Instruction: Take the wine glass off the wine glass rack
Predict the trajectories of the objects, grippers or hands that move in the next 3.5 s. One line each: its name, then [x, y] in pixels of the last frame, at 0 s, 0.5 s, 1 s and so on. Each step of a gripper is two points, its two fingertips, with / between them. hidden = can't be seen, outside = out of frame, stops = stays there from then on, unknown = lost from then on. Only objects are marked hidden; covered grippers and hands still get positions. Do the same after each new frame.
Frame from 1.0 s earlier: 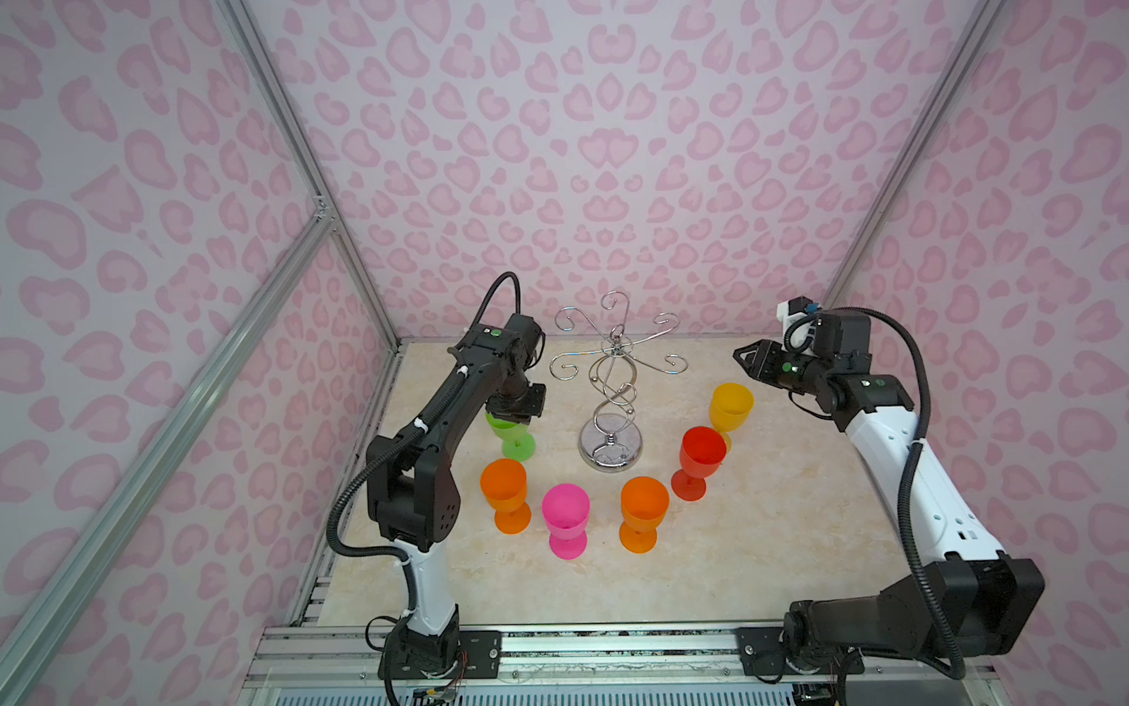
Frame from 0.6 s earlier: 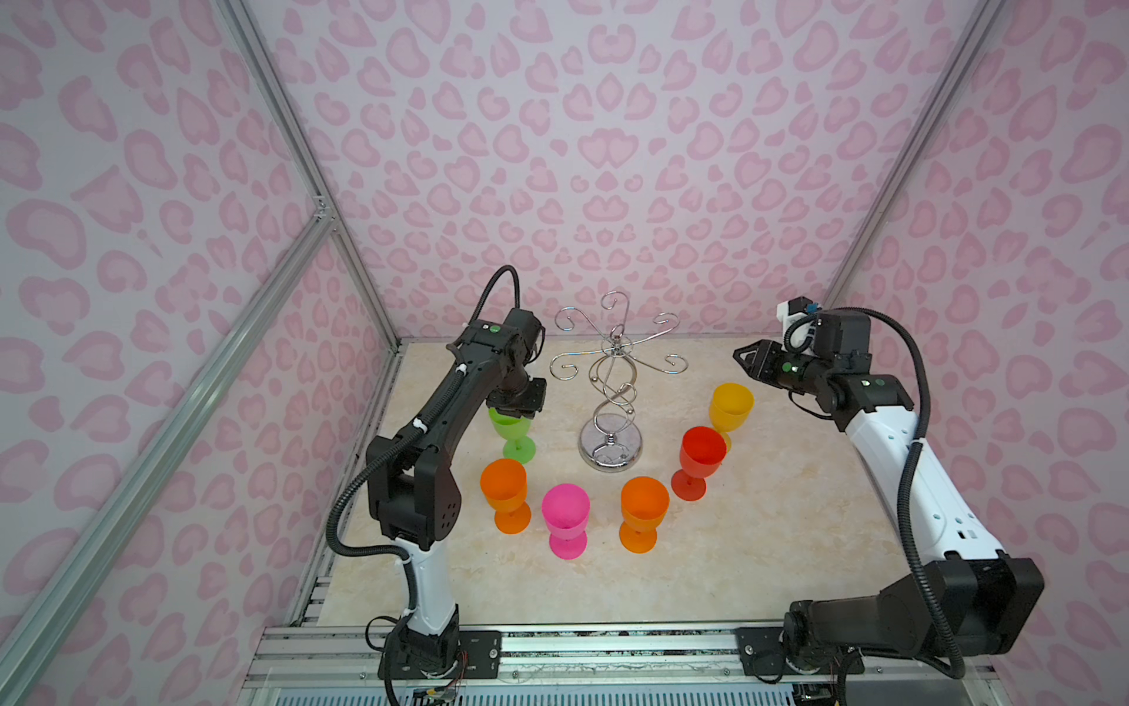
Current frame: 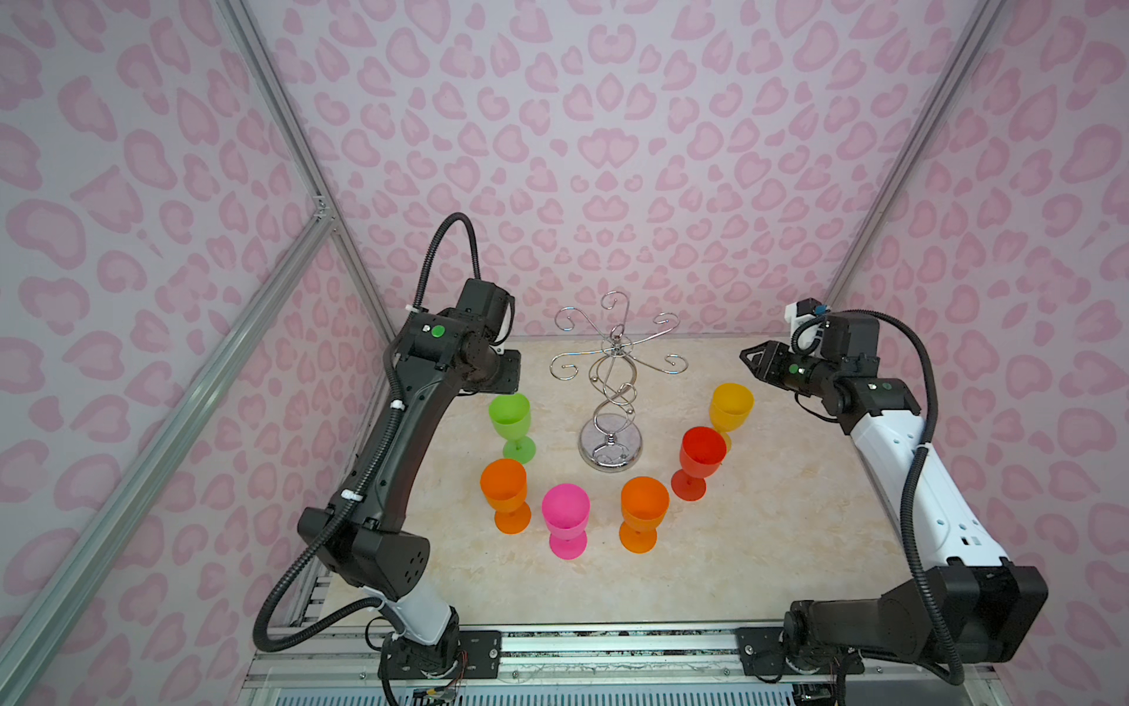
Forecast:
robot's left gripper: [489, 379]/[510, 380] [384, 402]/[439, 389] [395, 428]/[442, 415] [418, 443]/[461, 432] stops
robot's right gripper: [742, 354]/[752, 358] [772, 365]/[792, 371] [771, 369]/[817, 384] [772, 399]/[817, 414] [754, 426]/[799, 435] stops

